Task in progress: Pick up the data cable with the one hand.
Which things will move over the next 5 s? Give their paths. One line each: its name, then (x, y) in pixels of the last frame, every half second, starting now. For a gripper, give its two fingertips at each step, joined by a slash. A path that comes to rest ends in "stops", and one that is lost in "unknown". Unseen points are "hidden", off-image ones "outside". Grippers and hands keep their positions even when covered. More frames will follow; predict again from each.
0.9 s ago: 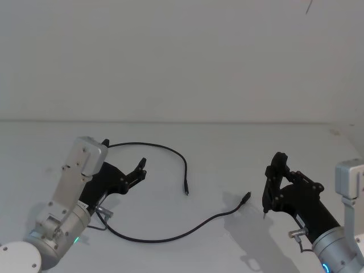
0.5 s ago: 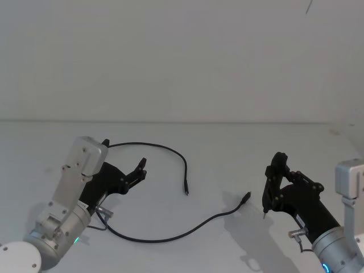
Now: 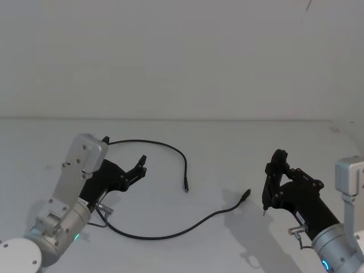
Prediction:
black screwdriver: (272, 181) (272, 181) (272, 181) (272, 183) (272, 184) (272, 184) (272, 184) (272, 184) (272, 184) (268, 171) (265, 159)
left gripper: (108, 137)/(145, 156) (114, 138)/(150, 159) (129, 149)/(160, 173) (150, 163)/(177, 189) (166, 172)/(194, 199) (182, 183)/(209, 211) (192, 191)/(214, 215) (199, 197)/(218, 216) (207, 203)/(221, 217) (207, 198)/(218, 208) (208, 192)/(214, 199)
right gripper: (270, 165)/(283, 158) (270, 165)/(283, 158) (270, 165)/(283, 159) (270, 167)/(283, 160) (270, 168)/(283, 161) (270, 168)/(283, 161) (270, 168)/(283, 161) (270, 168)/(283, 161) (270, 168)/(283, 161) (266, 155)/(280, 149) (262, 143)/(276, 136)

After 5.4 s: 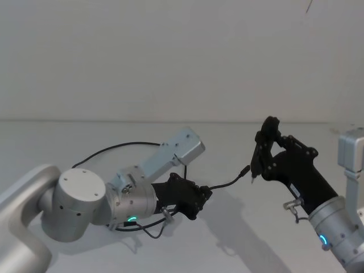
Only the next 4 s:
black screwdriver: (262, 148) (272, 131) (283, 114) (275, 115) (267, 122) (265, 125) stops
left gripper: (208, 188)/(212, 192) (205, 184)/(209, 189) (202, 180)/(206, 185) stops
right gripper: (259, 133)/(273, 126) (269, 116)/(283, 109) (279, 99)/(293, 92) (274, 99)/(288, 93) (267, 105)/(281, 100) (266, 108)/(279, 103) stops

